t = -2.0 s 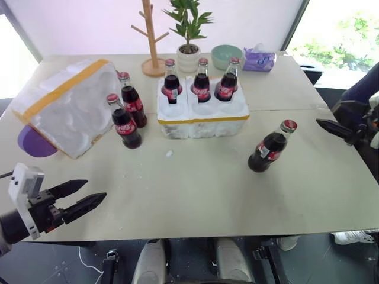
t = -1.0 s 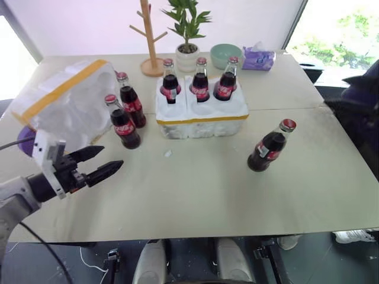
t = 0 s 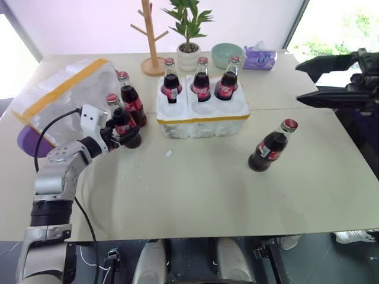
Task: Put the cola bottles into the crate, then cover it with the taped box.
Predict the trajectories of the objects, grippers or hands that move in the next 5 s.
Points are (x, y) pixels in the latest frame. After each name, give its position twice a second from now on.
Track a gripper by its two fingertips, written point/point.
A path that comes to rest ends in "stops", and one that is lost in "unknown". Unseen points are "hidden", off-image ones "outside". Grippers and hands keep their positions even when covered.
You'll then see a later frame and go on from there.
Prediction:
glass cola bottle: (125, 123) (152, 117) (207, 80) (210, 96) stops
glass cola bottle: (133, 102) (133, 102) (133, 102) (133, 102) (136, 101) (142, 90) (149, 69) (156, 47) (172, 68) (174, 85) (175, 96)
left gripper: (120, 117)/(140, 128) (153, 115)/(168, 129) (207, 80)/(221, 89) (210, 86)/(227, 104) (146, 77)/(167, 93) (130, 85)/(150, 97) (146, 68)/(163, 79) (162, 51)/(177, 62) (174, 72)/(188, 83) (174, 89)/(187, 102) (174, 76)/(192, 94)
right gripper: (295, 68)/(296, 98) (295, 71)/(291, 99) (297, 73)/(287, 99) (301, 80)/(287, 104) (292, 77)/(280, 102) (283, 73)/(273, 100) (282, 72)/(271, 99) (280, 71)/(269, 98) (283, 72)/(270, 97) (287, 73)/(272, 97) (288, 75)/(274, 99)

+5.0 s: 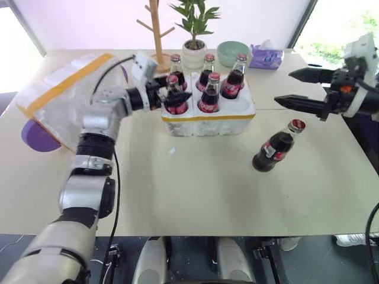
glass cola bottle: (274, 148) (274, 148) (274, 148) (274, 148) (271, 136) (258, 118) (244, 101) (234, 95) (235, 95) stops
white foam box with yellow tape: (75, 104) (75, 104) (75, 104) (75, 104) (74, 104) (73, 104) (71, 104) (70, 104) (71, 104) (74, 91) (81, 61)
left gripper: (174, 76)/(192, 94) (183, 110)/(188, 137) (192, 116)/(198, 142) (197, 116)/(203, 141) (188, 113)/(196, 138) (161, 106)/(173, 131) (134, 100)/(149, 124) (55, 106)/(74, 130) (10, 123)/(30, 145) (31, 113)/(50, 131) (44, 94)/(55, 105)
right gripper: (288, 75)/(274, 99) (357, 121)/(334, 138) (318, 141)/(296, 154) (290, 142)/(269, 151) (274, 134)/(255, 139) (266, 115)/(247, 122) (259, 95)/(238, 105) (270, 77)/(255, 95) (266, 76)/(258, 106) (263, 80)/(255, 113) (268, 84)/(258, 115)

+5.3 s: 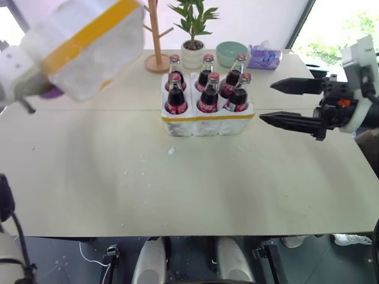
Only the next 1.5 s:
white foam box with yellow tape: (85, 43) (195, 13) (217, 59) (213, 79)
left gripper: (52, 83)/(59, 90) (136, 25)/(139, 32) (154, 47)/(156, 54) (156, 74)/(158, 78)
right gripper: (270, 86)/(259, 117) (271, 99)/(259, 125) (280, 112)/(264, 135) (281, 108)/(264, 129)

